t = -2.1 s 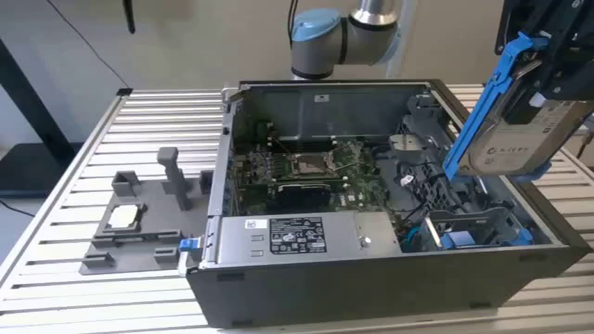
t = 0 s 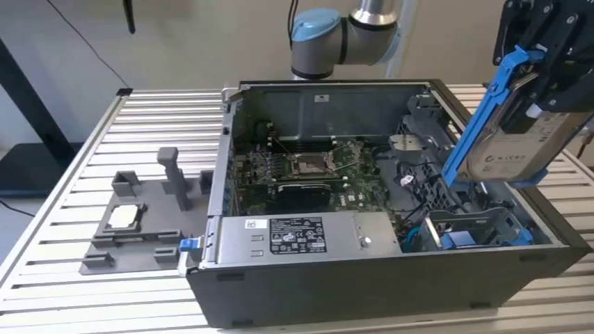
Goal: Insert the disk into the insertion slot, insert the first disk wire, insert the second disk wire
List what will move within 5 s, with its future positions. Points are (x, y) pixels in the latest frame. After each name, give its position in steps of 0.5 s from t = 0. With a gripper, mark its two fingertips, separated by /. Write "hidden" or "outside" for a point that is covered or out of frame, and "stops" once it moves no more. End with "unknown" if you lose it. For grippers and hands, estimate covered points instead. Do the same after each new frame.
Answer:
hard disk in blue caddy: (526, 122) (524, 127) (521, 133) (519, 141) (516, 147) (513, 154) (510, 161) (509, 165) (507, 170) (505, 174) (503, 178)
gripper: (499, 119)/(512, 132) (497, 122)/(510, 136) (496, 128)/(509, 142) (495, 136)/(508, 149) (494, 143)/(507, 157) (493, 148)/(505, 163) (491, 154)/(503, 168) (489, 159)/(501, 173) (486, 164)/(498, 178) (484, 168)/(496, 182) (482, 171)/(494, 185)

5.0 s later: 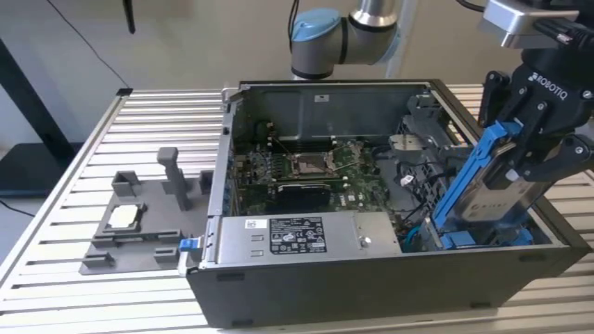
hard disk in blue caddy: (503, 178) (501, 182) (498, 186) (496, 190) (492, 195) (488, 201) (488, 201) (486, 206) (479, 216) (472, 227) (466, 238)
gripper: (482, 171)/(494, 185) (480, 174)/(492, 188) (478, 178)/(489, 192) (475, 183)/(485, 197) (471, 188)/(482, 202) (468, 192)/(479, 207) (468, 193)/(478, 207) (468, 192)/(479, 207) (465, 186)/(484, 213) (465, 185)/(484, 212) (467, 181)/(487, 208)

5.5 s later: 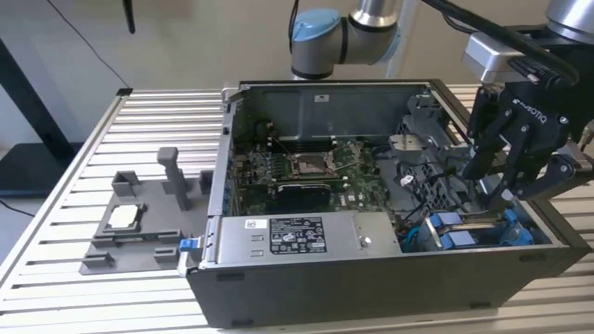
gripper: (471, 177)/(492, 204) (479, 175)/(500, 201) (483, 171)/(504, 197) (484, 167)/(505, 192) (487, 162)/(508, 187) (486, 159)/(507, 183) stops

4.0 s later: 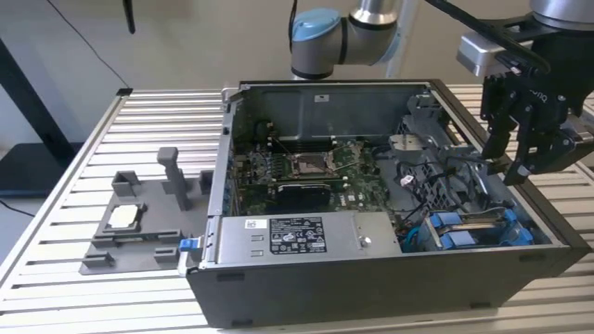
gripper: (489, 157)/(510, 181) (489, 157)/(509, 181) (489, 157)/(509, 181) (490, 160)/(506, 179) (495, 166)/(501, 173) (496, 167)/(500, 172) (495, 168)/(500, 173) (494, 169)/(499, 174) (493, 171)/(497, 176) stops

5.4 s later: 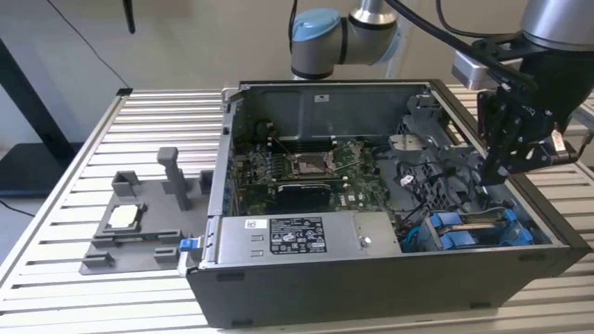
gripper: (487, 176)/(491, 181) (484, 179)/(488, 184) (484, 182)/(488, 187) (485, 185)/(489, 190) (485, 189)/(489, 194) (486, 192)/(491, 197) (487, 195)/(491, 201) (487, 200)/(491, 205) (487, 202)/(491, 208) stops

